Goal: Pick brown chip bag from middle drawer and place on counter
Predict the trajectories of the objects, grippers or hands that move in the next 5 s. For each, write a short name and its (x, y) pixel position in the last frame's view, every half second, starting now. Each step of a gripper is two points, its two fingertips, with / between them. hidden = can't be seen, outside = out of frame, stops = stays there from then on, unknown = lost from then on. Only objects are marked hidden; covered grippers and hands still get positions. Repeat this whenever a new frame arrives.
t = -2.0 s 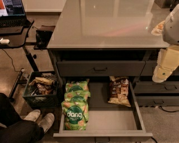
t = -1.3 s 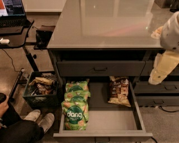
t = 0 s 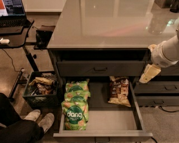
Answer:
robot gripper: (141, 82)/(149, 47) (139, 82)/(148, 49) (135, 87)/(144, 57) (129, 92)/(140, 65) (124, 96)/(136, 69) (119, 99)/(133, 73) (119, 100)/(130, 75) (118, 100)/(129, 79) (116, 100)/(127, 81) (116, 100)/(126, 82) (114, 100)/(124, 82)

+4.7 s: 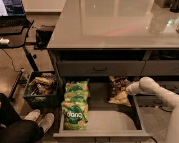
brown chip bag: (119, 90) (118, 90) (118, 90) (118, 90) (117, 91) stops
robot gripper: (116, 100)/(126, 82) (114, 100)/(123, 81) (112, 99)/(121, 81) (111, 98)/(120, 82) (110, 95)/(117, 85) (110, 92)/(114, 88) (111, 91)/(113, 89) (112, 90)/(113, 89) (111, 94)/(116, 86) (110, 98)/(120, 83) (111, 99)/(123, 83)

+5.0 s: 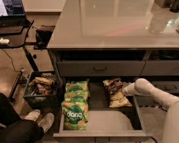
brown chip bag: (116, 93) (116, 93) (116, 93) (116, 93) (117, 93) (117, 93) (117, 93) (120, 95) (121, 102) (121, 104) (116, 98)
robot gripper: (111, 99)/(123, 83) (112, 98)/(123, 83) (113, 98)/(123, 83) (113, 98)/(123, 83) (113, 98)/(123, 84) (114, 97)/(121, 86) (114, 96)/(119, 89) (119, 97)/(121, 92) (123, 103)/(125, 98) (124, 106)/(126, 100) (120, 102)/(123, 94)

